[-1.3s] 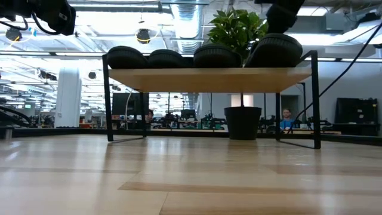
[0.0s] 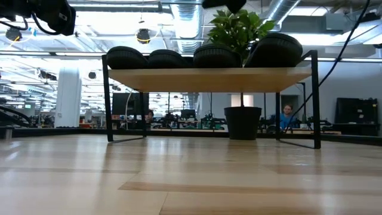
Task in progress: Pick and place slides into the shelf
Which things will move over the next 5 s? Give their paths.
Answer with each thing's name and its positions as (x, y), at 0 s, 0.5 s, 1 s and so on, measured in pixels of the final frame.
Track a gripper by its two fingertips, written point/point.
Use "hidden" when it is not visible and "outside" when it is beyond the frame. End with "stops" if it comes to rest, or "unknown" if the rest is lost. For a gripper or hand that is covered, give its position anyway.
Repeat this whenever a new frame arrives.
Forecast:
black slide sandal: (274, 51) (274, 51) (273, 51) (268, 54) (264, 56) (265, 56) stops
robot's right gripper: (205, 5)/(205, 5) (196, 43)/(196, 43) (207, 49)/(207, 49) (224, 54)/(224, 54) (231, 50)/(231, 50) (231, 15)/(231, 15) outside (328, 7)/(328, 7) outside outside outside

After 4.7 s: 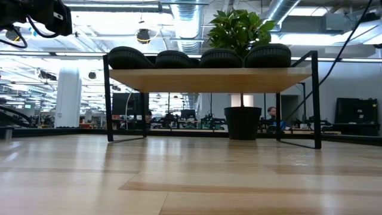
robot's left gripper: outside outside outside outside (61, 17)/(37, 4) (67, 28)/(46, 17) stops
robot's right gripper: outside outside outside (313, 20)/(313, 20) (307, 40)/(307, 40) (307, 46)/(307, 46) stops

